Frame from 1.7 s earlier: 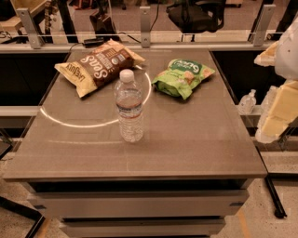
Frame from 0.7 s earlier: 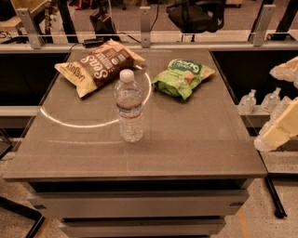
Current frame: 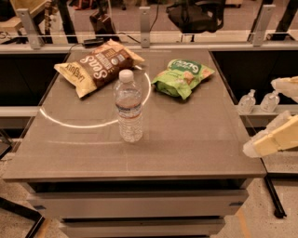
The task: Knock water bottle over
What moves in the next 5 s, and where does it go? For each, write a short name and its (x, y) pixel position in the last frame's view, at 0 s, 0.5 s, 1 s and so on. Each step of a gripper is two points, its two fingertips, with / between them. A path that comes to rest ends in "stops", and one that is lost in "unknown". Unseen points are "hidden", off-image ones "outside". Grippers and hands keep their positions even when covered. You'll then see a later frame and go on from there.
robot gripper with yellow fingers: (246, 150)/(273, 83) (233, 145)/(261, 78) (222, 140)/(251, 75) (212, 143)/(241, 78) (195, 158)/(218, 90) (173, 166)/(192, 97) (152, 164)/(175, 98) (133, 161)/(161, 97) (125, 157)/(153, 96) (120, 149)/(146, 96) (115, 132)/(134, 97)

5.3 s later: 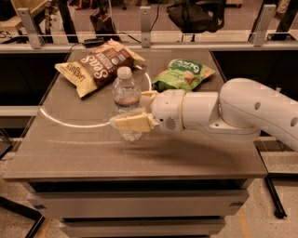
clear plastic water bottle: (128, 105) (131, 99) (136, 86) (136, 85) (134, 93) (131, 94) (128, 94) (125, 102) (127, 114) (128, 125) (129, 131)
robot gripper with yellow fingers: (112, 122)/(126, 97) (116, 114)/(128, 91) (122, 102)/(132, 79) (124, 103)/(130, 75) (128, 113)/(123, 79) (128, 113)/(117, 80) (129, 114)/(110, 82) (134, 117)/(108, 92) (138, 125)/(111, 107) (141, 133)/(114, 120) (143, 136)/(116, 125)

